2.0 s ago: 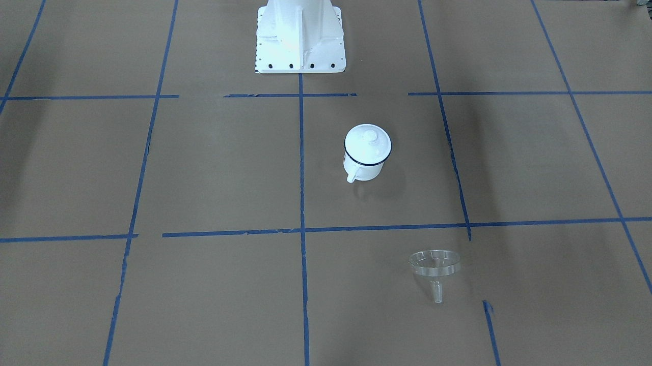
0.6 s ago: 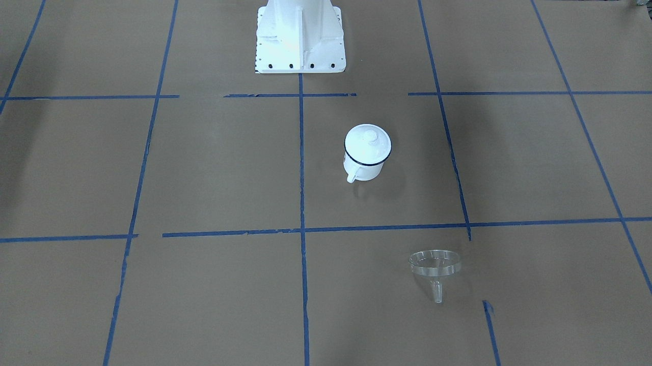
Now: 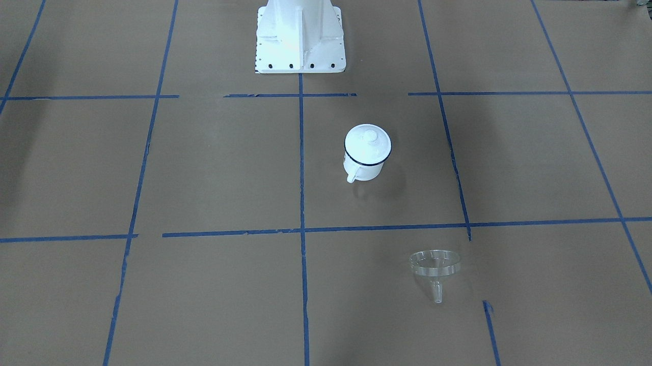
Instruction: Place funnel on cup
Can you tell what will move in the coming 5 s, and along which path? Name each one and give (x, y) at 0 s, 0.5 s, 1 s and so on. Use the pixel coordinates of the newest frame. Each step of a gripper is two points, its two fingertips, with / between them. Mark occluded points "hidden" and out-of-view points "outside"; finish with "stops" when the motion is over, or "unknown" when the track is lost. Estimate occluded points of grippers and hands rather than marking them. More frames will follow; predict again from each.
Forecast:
white round lid: (368, 141) (368, 141) (368, 141) (368, 141) (368, 141) (368, 141) (368, 141) (368, 141) (368, 141) (375, 138) (388, 135)
robot's left gripper: outside (606, 114)/(561, 106) (486, 121)/(443, 116) (430, 121)/(388, 117) (396, 132)/(358, 130) (389, 140)/(356, 138) (383, 139)/(357, 138) (379, 137)/(356, 135) (375, 138)/(360, 137) (375, 135)/(361, 133) (399, 127)/(383, 126)

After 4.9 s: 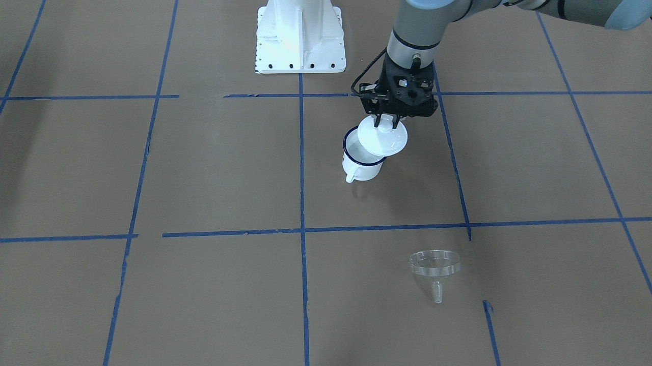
white round lid: (382, 135) (431, 132) (435, 144) (432, 158) (431, 163) (430, 167) stops
robot's left gripper: (393, 127)/(377, 126) (443, 122)/(427, 121) (449, 143)/(436, 142) (437, 156)/(424, 155) (438, 160)/(425, 159) (443, 163)/(420, 158) (464, 173)/(426, 168) (467, 180)/(432, 186) (447, 216)/(430, 235) (433, 240)/(427, 262) (436, 251)/(434, 274)

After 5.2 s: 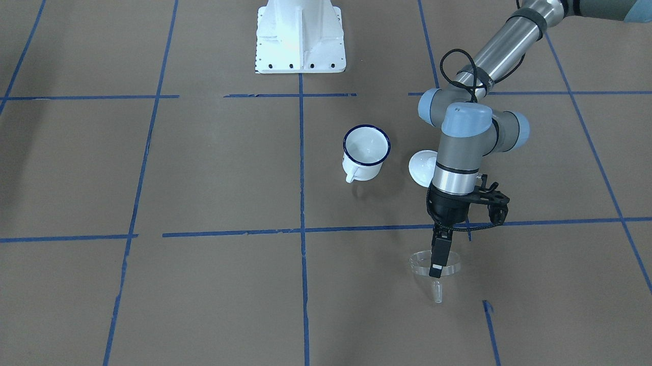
clear funnel: (435, 269) (436, 269) (439, 270) (440, 273) (441, 252) (443, 216) (430, 175) (409, 129) (395, 113) (385, 110) (380, 115)
robot's left gripper: (436, 256)/(435, 277) (436, 269)/(436, 281) (436, 275)/(435, 279) (438, 279)/(438, 281) (433, 269)/(432, 271) (424, 220)/(421, 222) (410, 163)/(407, 165) (378, 116)/(375, 117) (367, 106)/(364, 107) (358, 110)/(354, 110) (360, 115)/(356, 114)

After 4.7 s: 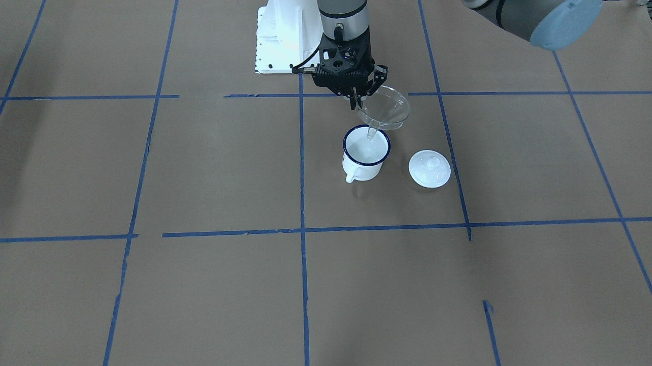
clear funnel: (382, 110) (380, 117) (377, 125) (375, 132) (372, 136) (369, 140) stops
robot's left gripper: (358, 110)/(354, 109) (361, 118)/(357, 118) (358, 129)/(355, 128) (356, 131)/(352, 131) (368, 136)/(340, 132) (373, 124)/(334, 116) (417, 134)/(371, 122) (555, 169)/(507, 157) outside/(616, 162) outside outside

